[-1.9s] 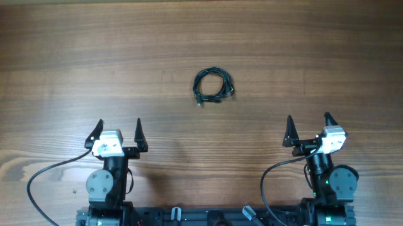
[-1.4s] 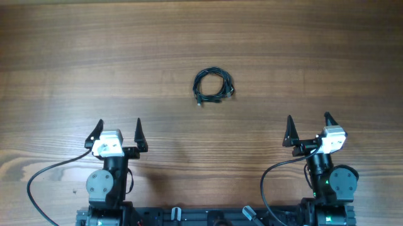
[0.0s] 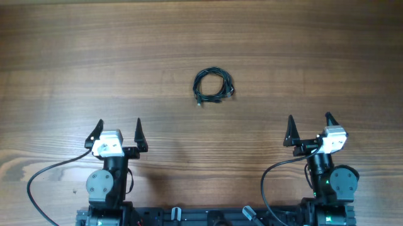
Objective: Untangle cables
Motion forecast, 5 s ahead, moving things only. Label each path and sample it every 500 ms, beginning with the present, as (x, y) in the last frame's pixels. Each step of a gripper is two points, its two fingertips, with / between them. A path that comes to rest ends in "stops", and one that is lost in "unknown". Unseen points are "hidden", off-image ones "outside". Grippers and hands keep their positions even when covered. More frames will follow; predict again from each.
robot's left gripper: (103, 120)/(138, 119) (103, 120)/(138, 119) (103, 120)/(138, 119) (104, 120)/(137, 119) (94, 122)/(131, 121) (80, 111)/(122, 109) (78, 69)/(122, 68) (105, 43)/(142, 43) stops

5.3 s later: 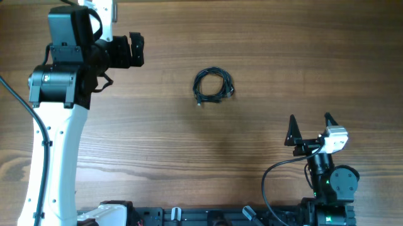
robot's left gripper: (106, 38)/(143, 40) (105, 32)/(142, 34) (105, 32)/(142, 34) (105, 33)/(143, 35) (105, 33)/(143, 35) (105, 33)/(143, 35) (105, 34)/(143, 36) (106, 34)/(143, 36) (128, 42)/(160, 43) (146, 43)/(176, 48) (145, 45)/(176, 49)
robot's right gripper: (293, 115)/(325, 113) (292, 115)/(326, 113) (290, 120)/(324, 118) (300, 118)/(338, 115) (298, 111)/(334, 108) (313, 87)/(355, 84) (313, 48)/(356, 42) (302, 26)/(341, 21) (282, 36)/(318, 26) (282, 39)/(318, 29) (280, 38)/(315, 31)

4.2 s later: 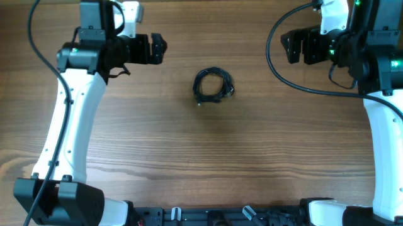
robot's left gripper: (137, 43)/(167, 46) (142, 46)/(173, 50) (151, 49)/(181, 53) (162, 47)/(191, 52) (164, 51)/(192, 56) (167, 52)/(194, 59) (174, 56)/(199, 64) (188, 64)/(207, 71) (190, 70)/(206, 75) (192, 70)/(207, 76) (193, 77)/(208, 83)
robot's right gripper: (282, 39)/(318, 29) (282, 39)/(318, 29) (277, 39)/(311, 33) (275, 41)/(308, 35) (275, 43)/(307, 37) (272, 42)/(304, 33) (268, 39)/(299, 33) (262, 41)/(292, 36) stops

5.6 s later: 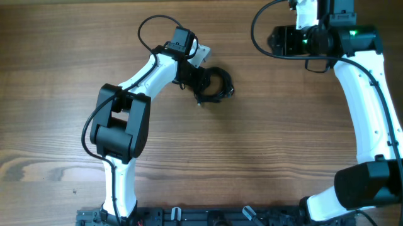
black cable bundle: (213, 86) (215, 86) (216, 87) (217, 86) (216, 79) (213, 65) (211, 57) stops
robot's left gripper: (195, 77)/(210, 84) (199, 76)/(211, 81) (202, 78)/(207, 81) (204, 79)/(204, 80) (203, 64)/(203, 64) (198, 51)/(198, 51) (200, 45)/(200, 45) (203, 45)/(203, 45) (203, 42)/(204, 42) (205, 42)/(205, 43) (206, 43)/(207, 43)
robot's right gripper: (266, 41)/(295, 37) (263, 43)/(294, 39) (264, 43)/(294, 39) (265, 44)/(295, 41) (261, 48)/(290, 45) (251, 51)/(276, 43) (227, 60)/(248, 48) (224, 60)/(244, 47) (223, 54)/(238, 41) (225, 50)/(236, 41) (230, 43)/(230, 42)

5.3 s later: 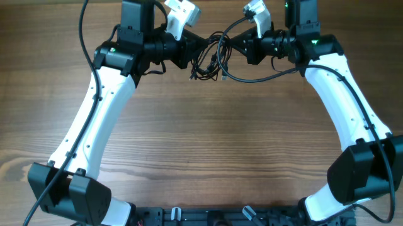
black cable bundle: (211, 57) (208, 50) (200, 43) (184, 38) (173, 41) (185, 51) (218, 73) (231, 81) stops
robot's left gripper: (206, 43)/(207, 43) (196, 39)/(197, 39) (165, 32)/(166, 33) (141, 28)/(142, 28) (127, 26)/(128, 26) (66, 29)/(67, 29) (89, 31)/(97, 31) (144, 34)/(160, 37) (191, 57)/(204, 61) (207, 79)/(216, 85) (208, 76)/(216, 85)
robot's right gripper: (230, 43)/(230, 43) (240, 38)/(240, 38) (264, 39)/(264, 39) (296, 46)/(296, 46) (306, 50)/(307, 50) (331, 55)/(331, 55) (326, 55)/(326, 55) (309, 53)/(309, 53) stops

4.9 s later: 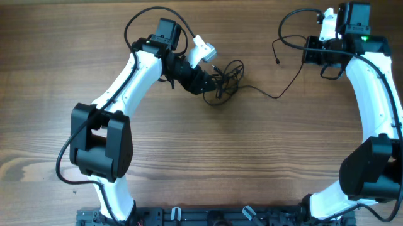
black cable bundle: (231, 82) (231, 82) (231, 82) (231, 82) (223, 81) (210, 79) (202, 77) (203, 79) (209, 82) (218, 84) (222, 85)
robot's left gripper: (208, 79)/(216, 87) (208, 76)/(213, 84) (211, 74)/(213, 83) (214, 72)/(216, 82) (217, 81)/(217, 81) (206, 67)/(206, 67) (198, 50)/(198, 50) (198, 35)/(199, 36) (186, 22)/(190, 24) (149, 25)/(159, 28) (149, 33)/(161, 36)
robot's right gripper: (306, 52)/(306, 53) (306, 53)/(306, 53) (305, 57)/(306, 57) (302, 57)/(303, 57) (301, 57)/(301, 57) (294, 55)/(309, 58) (258, 63)/(282, 63) (220, 75)/(234, 65) (219, 62)/(237, 55) (208, 78)/(227, 76) (210, 82)/(234, 83)

